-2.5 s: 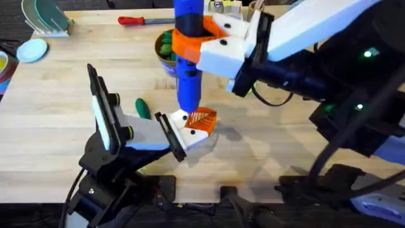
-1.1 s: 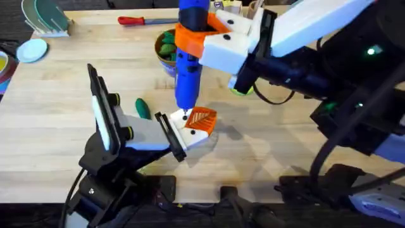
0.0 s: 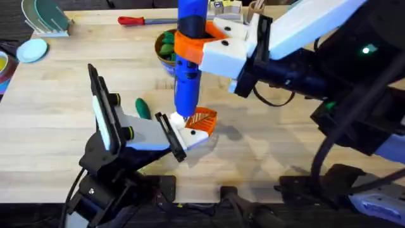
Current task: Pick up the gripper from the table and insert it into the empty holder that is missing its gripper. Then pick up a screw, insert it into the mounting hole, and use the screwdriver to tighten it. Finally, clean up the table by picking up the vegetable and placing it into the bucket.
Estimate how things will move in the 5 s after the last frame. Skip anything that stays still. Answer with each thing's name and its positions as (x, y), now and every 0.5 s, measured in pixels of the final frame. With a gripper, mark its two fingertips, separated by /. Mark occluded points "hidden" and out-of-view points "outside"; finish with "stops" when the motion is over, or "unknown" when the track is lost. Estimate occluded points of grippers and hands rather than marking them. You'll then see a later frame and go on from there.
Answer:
blue electric screwdriver: (190, 45) (191, 44) (192, 43) (192, 43) (194, 43) (201, 44) (208, 41) (251, 16) (289, 40) (325, 77) hidden
right gripper: (175, 41)/(185, 27) (176, 40)/(186, 25) (176, 39)/(186, 23) (176, 39)/(186, 24) (179, 40)/(189, 24) (187, 39)/(197, 24) (194, 37)/(205, 19) (235, 15)/(245, 4) (273, 40)/(284, 30) (309, 77)/(320, 68) (283, 79)/(295, 63)

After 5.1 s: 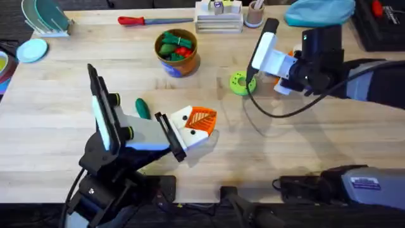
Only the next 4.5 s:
green toy cucumber: (144, 110) (144, 110) hidden hidden hidden (144, 110) (144, 110) (142, 103) (144, 82) (163, 34)
left gripper: (216, 111)/(217, 113) (209, 102)/(225, 125) (192, 89)/(219, 118) (159, 79)/(195, 94) (135, 87)/(180, 90) (126, 105)/(165, 98) (127, 118)/(159, 103) (131, 112)/(156, 100) (138, 87)/(153, 80) (156, 37)/(169, 30)
right gripper: (278, 79)/(290, 62) (269, 76)/(284, 59) (270, 63)/(291, 49) (270, 55)/(293, 42) (268, 54)/(292, 42) (268, 54)/(292, 42) (268, 54)/(292, 42) (268, 57)/(291, 44) (268, 61)/(291, 46) (268, 61)/(291, 46)

